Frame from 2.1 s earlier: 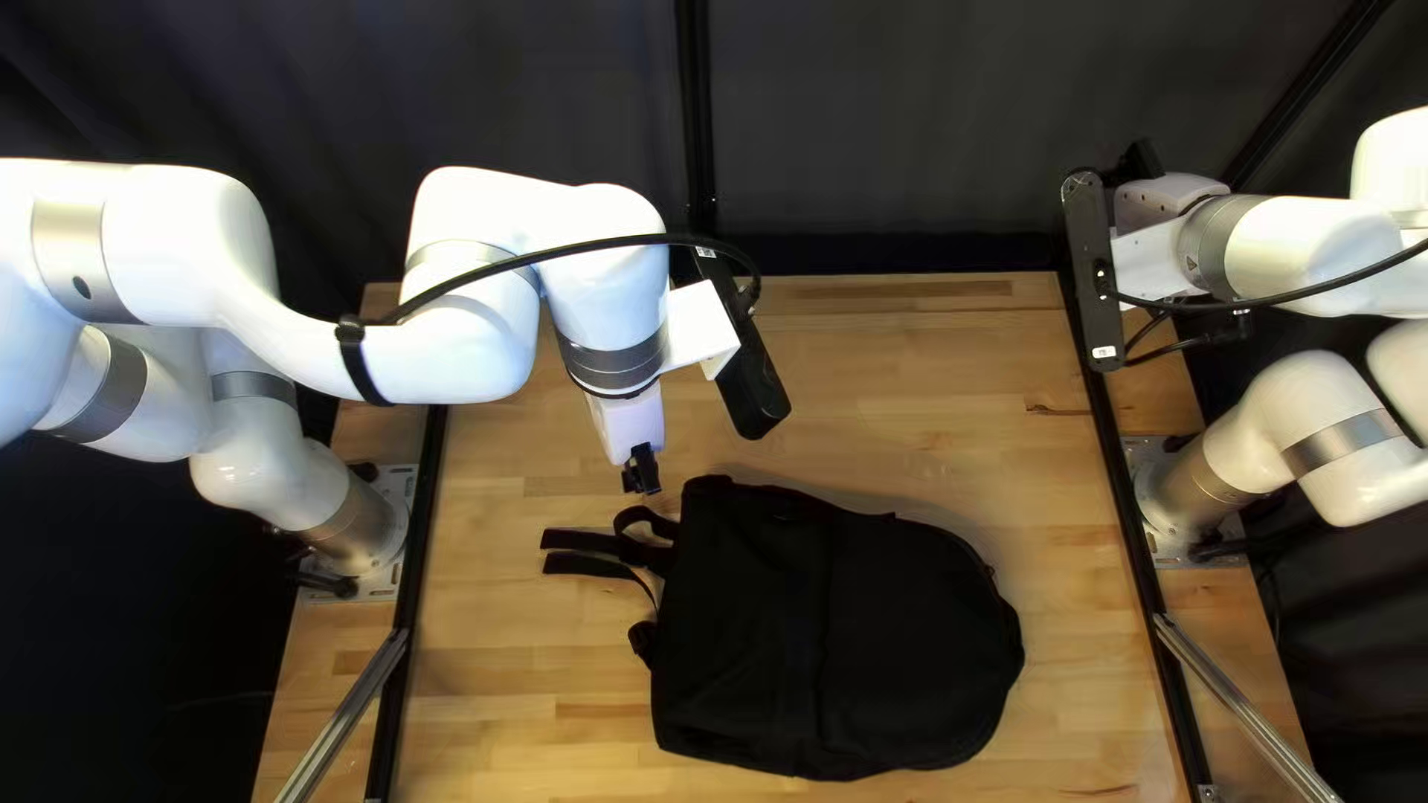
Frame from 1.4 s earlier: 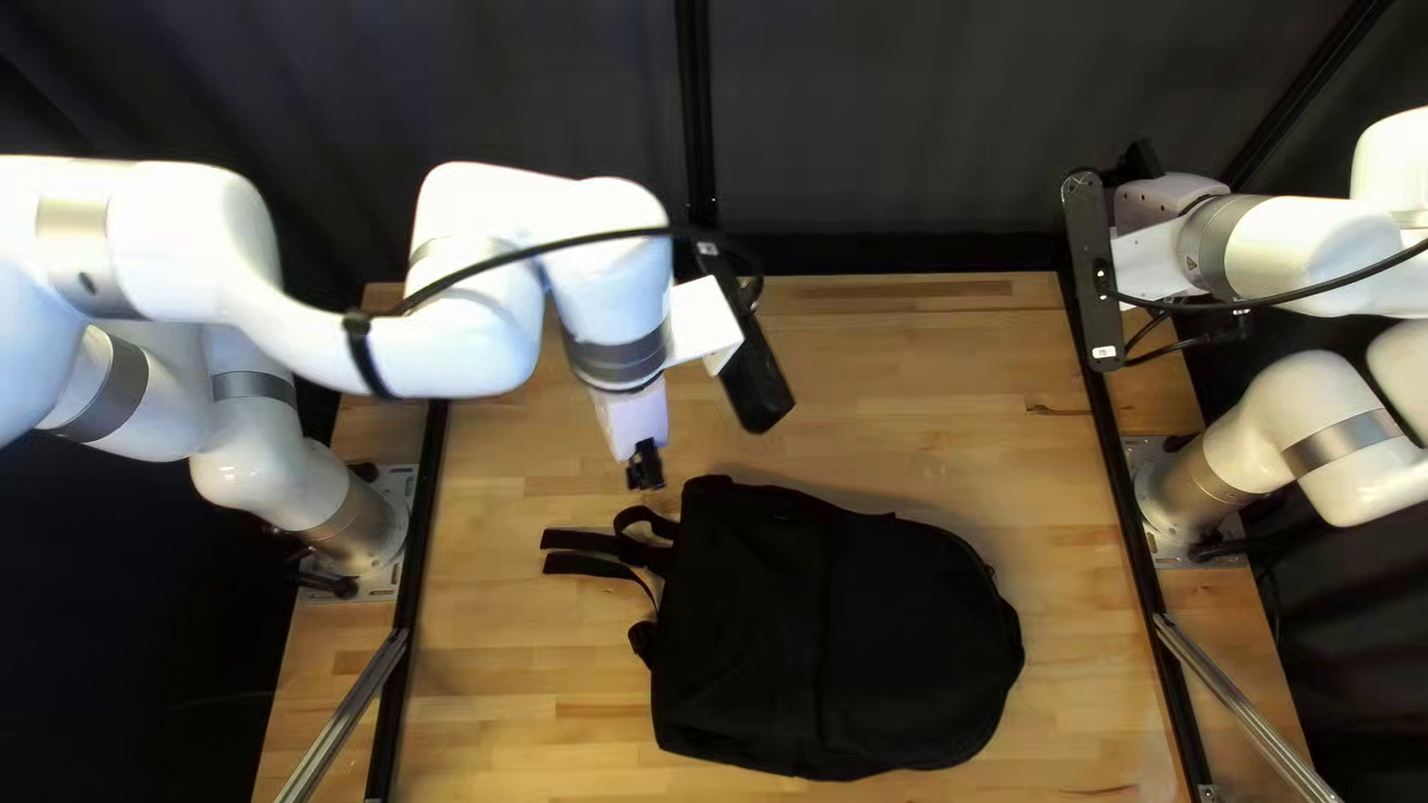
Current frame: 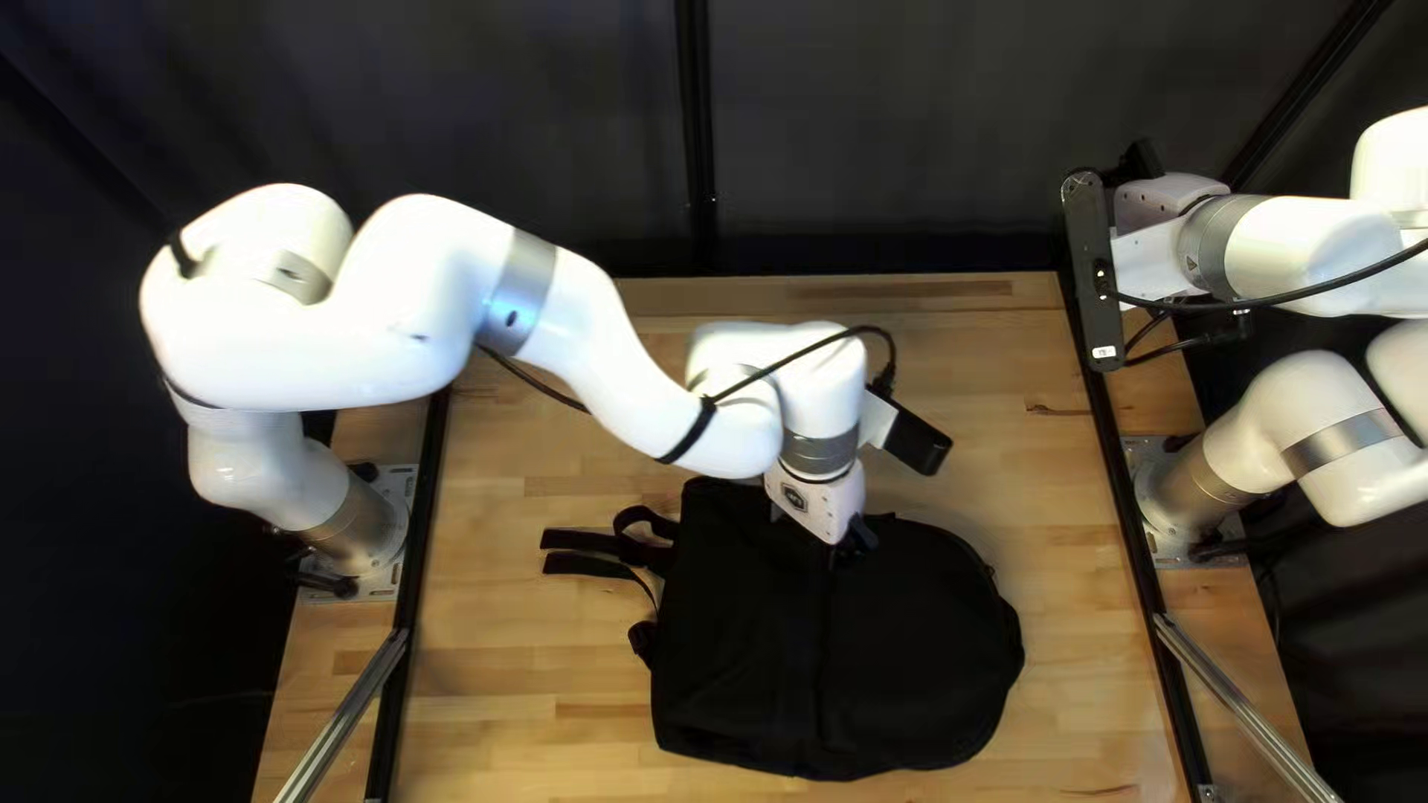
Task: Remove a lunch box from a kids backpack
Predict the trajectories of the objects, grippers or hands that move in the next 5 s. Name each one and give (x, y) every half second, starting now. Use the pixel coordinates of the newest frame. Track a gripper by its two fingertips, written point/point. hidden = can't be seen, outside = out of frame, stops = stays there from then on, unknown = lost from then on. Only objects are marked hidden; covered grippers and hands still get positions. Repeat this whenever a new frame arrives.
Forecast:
black backpack: (826, 631) (826, 631) (808, 604) (802, 595) (799, 590) (795, 585) stops
robot's left gripper: (780, 510)/(839, 558) (808, 539)/(808, 539) (792, 506)/(792, 506) (789, 502)/(789, 502) (782, 498)/(782, 498) (763, 490)/(763, 490) (759, 487)/(759, 487) stops
robot's right gripper: (1110, 268)/(1097, 185) (1110, 268)/(1097, 185) (1110, 268)/(1097, 185) (1105, 268)/(1094, 185) (1074, 365)/(1072, 289) (1030, 457)/(1032, 381) (994, 511)/(996, 438) (965, 530)/(966, 461) (960, 535)/(961, 465) (952, 499)/(952, 499) (951, 519)/(951, 519)

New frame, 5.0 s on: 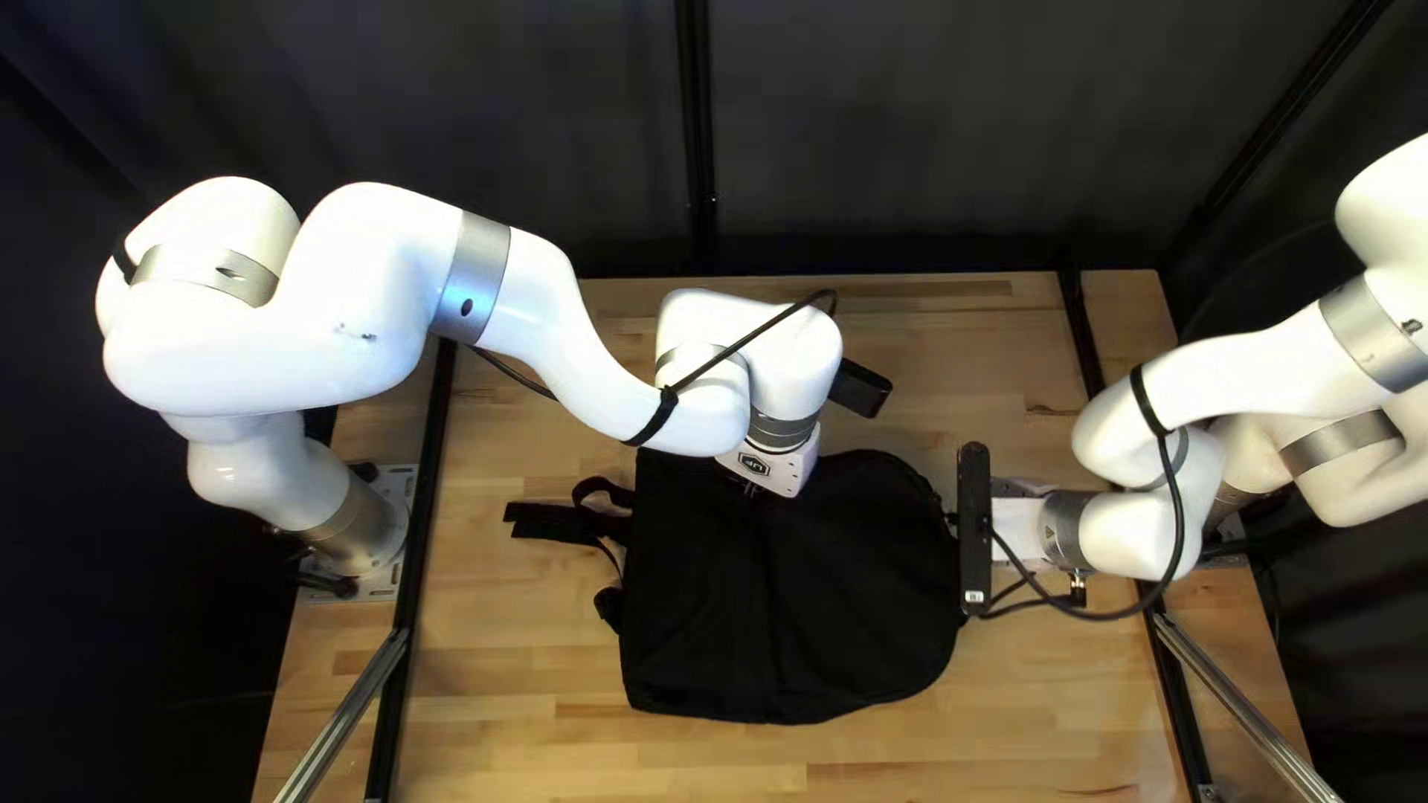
black backpack: (788, 580) (785, 580) (782, 580) (778, 578) (770, 576) (765, 576) stops
robot's left gripper: (751, 487)/(751, 487) (749, 486)/(749, 486) (748, 485)/(748, 485) (747, 479)/(747, 479) (746, 475)/(746, 475) (746, 475)/(746, 475) (748, 474)/(748, 474) (716, 455)/(780, 487) (732, 432)/(791, 482) (771, 369)/(793, 427) (829, 427)/(835, 486)
robot's right gripper: (952, 514)/(952, 514) (958, 546)/(958, 546) (976, 553)/(976, 553) (965, 570)/(965, 570) (957, 587)/(957, 587) (947, 597)/(947, 597) (942, 610)/(942, 610) (938, 615)/(938, 615) (960, 578)/(960, 578) (968, 549)/(968, 549) (971, 545)/(971, 545)

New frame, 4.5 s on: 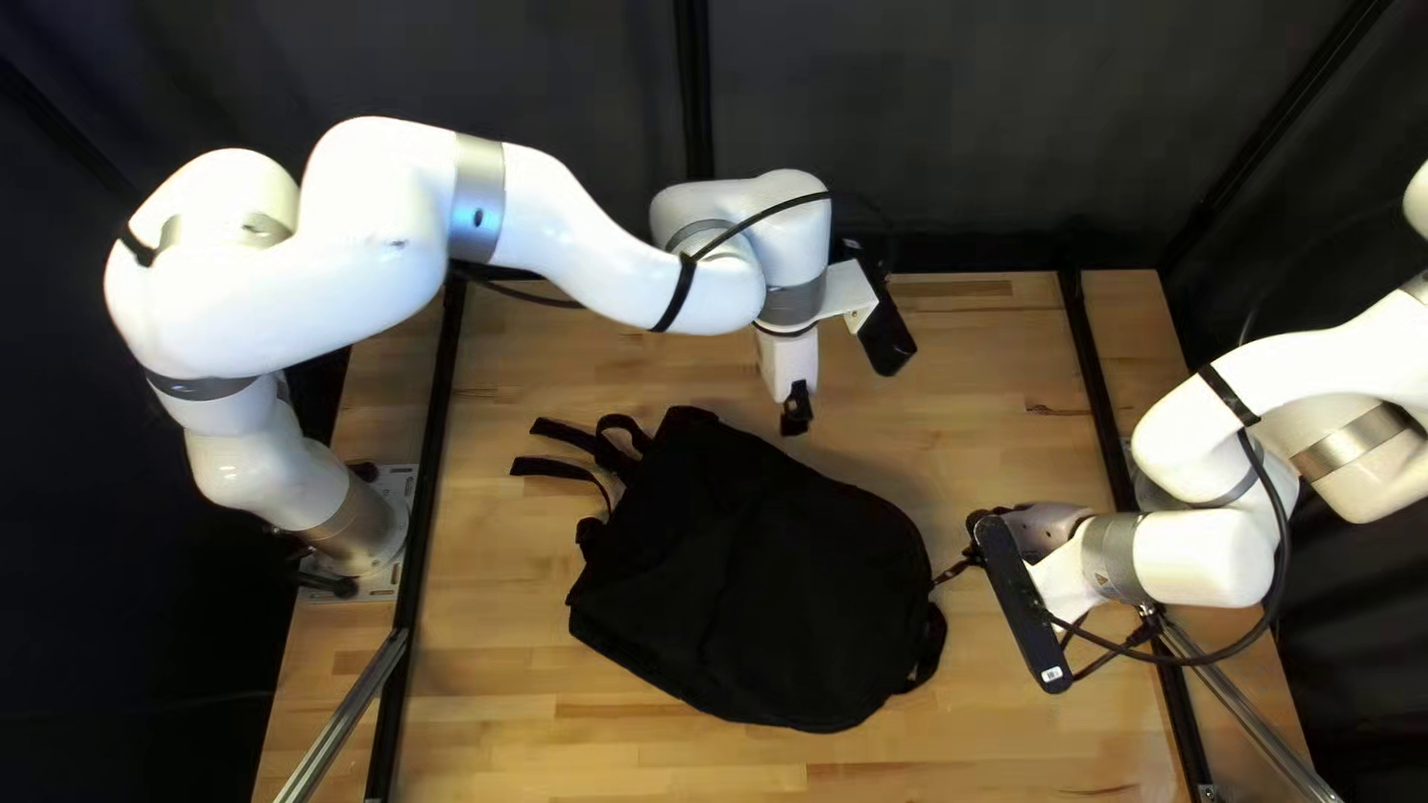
black backpack: (756, 576) (756, 576) (756, 576) (756, 576) (774, 560) (786, 534) (788, 513) (790, 496) (788, 489) (783, 486) (774, 475)
robot's left gripper: (769, 369)/(792, 428) (827, 425)/(833, 484) (840, 450)/(847, 506) (848, 498)/(848, 498) (863, 475)/(863, 475) (873, 437)/(873, 437) (871, 410)/(871, 410) (871, 392)/(871, 392) stops
robot's right gripper: (968, 550)/(968, 550) (971, 545)/(971, 545) (970, 546)/(970, 546) (969, 546)/(969, 546) (969, 547)/(969, 547) (953, 565)/(953, 565) (940, 583)/(940, 583) (921, 594)/(921, 594) (914, 601)/(914, 601) (898, 607)/(898, 607) (864, 607)/(864, 607)

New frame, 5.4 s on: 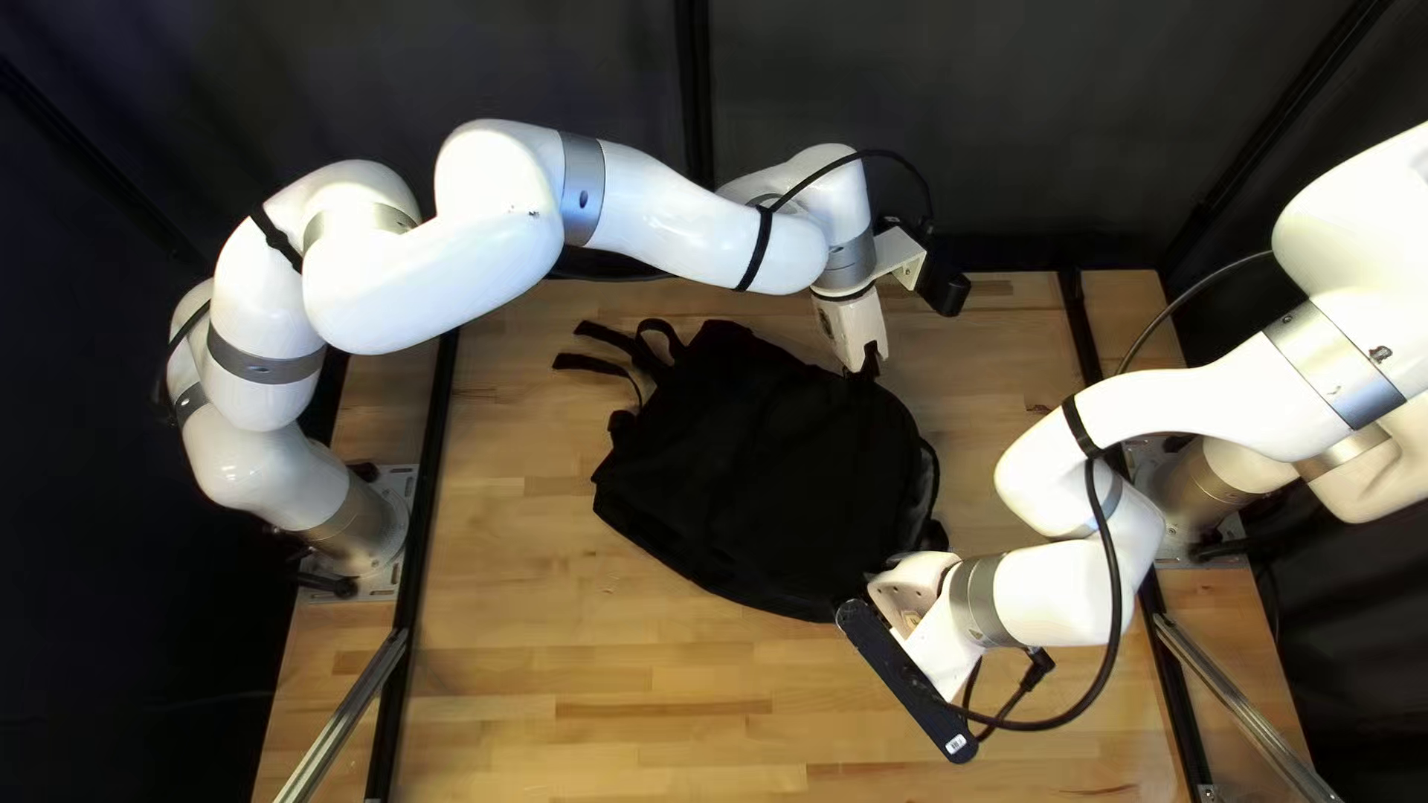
robot's left gripper: (860, 384)/(860, 384) (860, 390)/(860, 390) (868, 389)/(868, 389) (868, 392)/(868, 392) (871, 395)/(871, 395) (873, 397)/(873, 397) (875, 399)/(875, 399) (878, 400)/(878, 400) (864, 374)/(902, 415) (849, 355)/(885, 398) (797, 314)/(832, 356)
robot's right gripper: (863, 610)/(861, 608) (862, 610)/(861, 608) (861, 610)/(861, 610) (809, 630)/(809, 630) (767, 611)/(767, 611) (729, 597)/(729, 597) (725, 597)/(725, 597) (714, 585)/(714, 585) (710, 591)/(710, 591) (725, 617)/(725, 617) (762, 620)/(762, 620)

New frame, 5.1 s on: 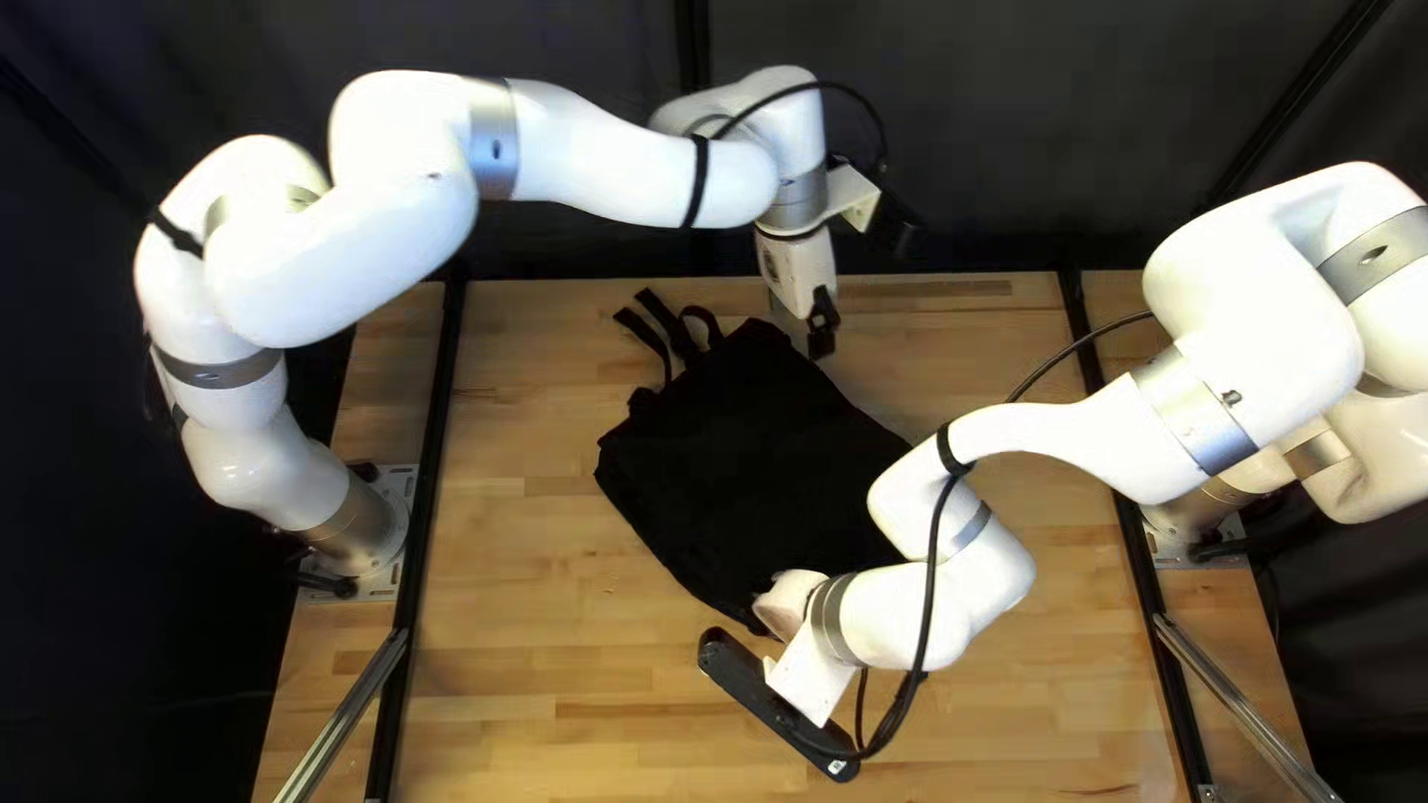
robot's left gripper: (787, 308)/(823, 351) (739, 310)/(776, 354) (722, 358)/(761, 405) (669, 385)/(710, 437) (662, 474)/(705, 536) (729, 574)/(765, 652) (752, 582)/(775, 664) (785, 583)/(802, 664) (806, 574)/(819, 652) (803, 551)/(818, 629) (798, 529)/(818, 604)
robot's right gripper: (767, 621)/(767, 621) (826, 631)/(765, 579) (849, 618)/(786, 564) (964, 556)/(903, 500) (1022, 457)/(967, 395) (1017, 418)/(967, 354) stops

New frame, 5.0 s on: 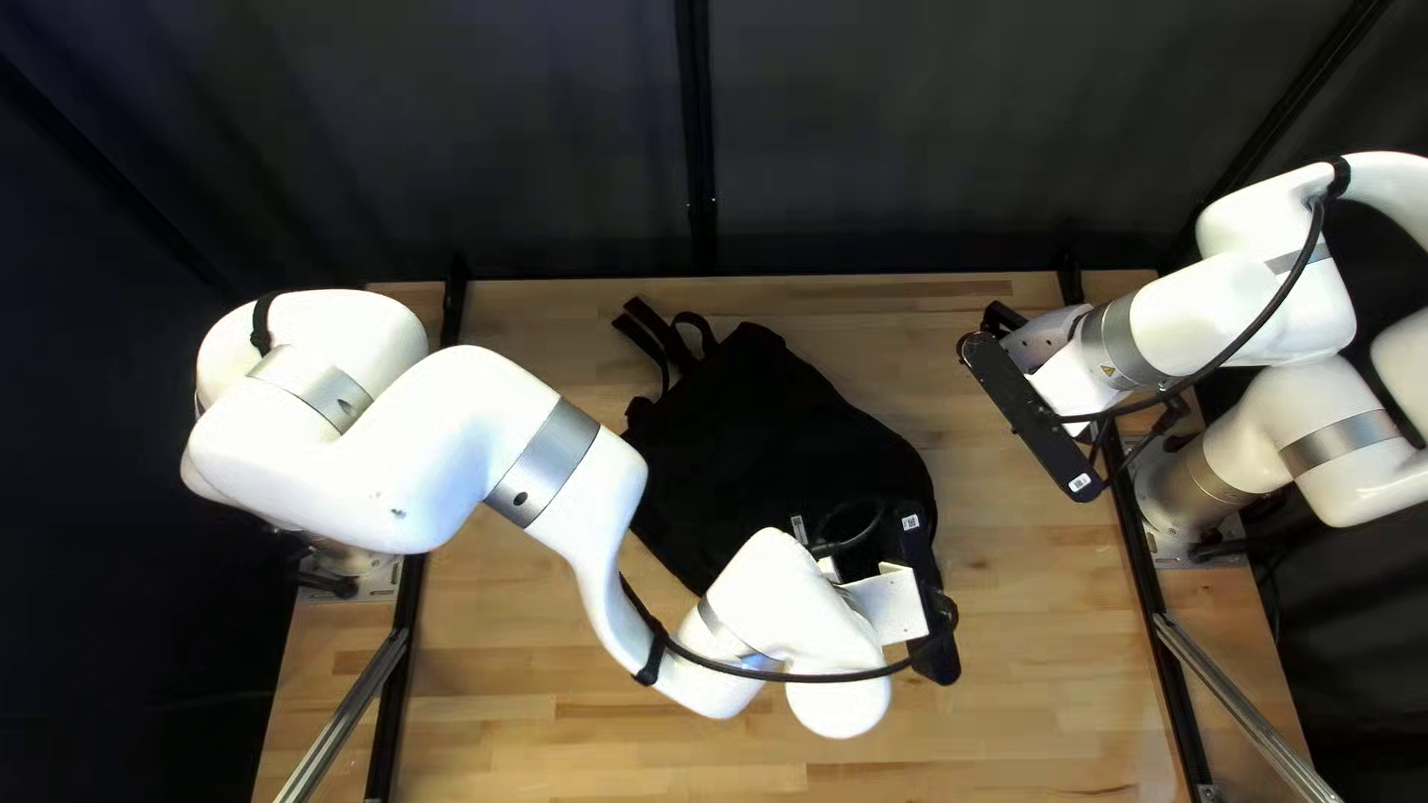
black backpack: (768, 486) (768, 486) (768, 486) (767, 483) (759, 466) (754, 456) (752, 450) (752, 447) (752, 446) (746, 437) (727, 430)
teal lunch box: hidden hidden hidden (814, 530) (800, 510) (796, 500) (794, 494) (794, 491) (794, 491) (786, 478) (761, 464)
robot's left gripper: (798, 530)/(819, 605) (801, 518)/(822, 589) (806, 536)/(806, 536) (786, 506)/(786, 506) (758, 483)/(758, 483) (741, 462)/(741, 462) (739, 452)/(739, 452) (736, 449)/(736, 449) (736, 449)/(736, 449) (725, 435)/(725, 435) (683, 423)/(683, 423)

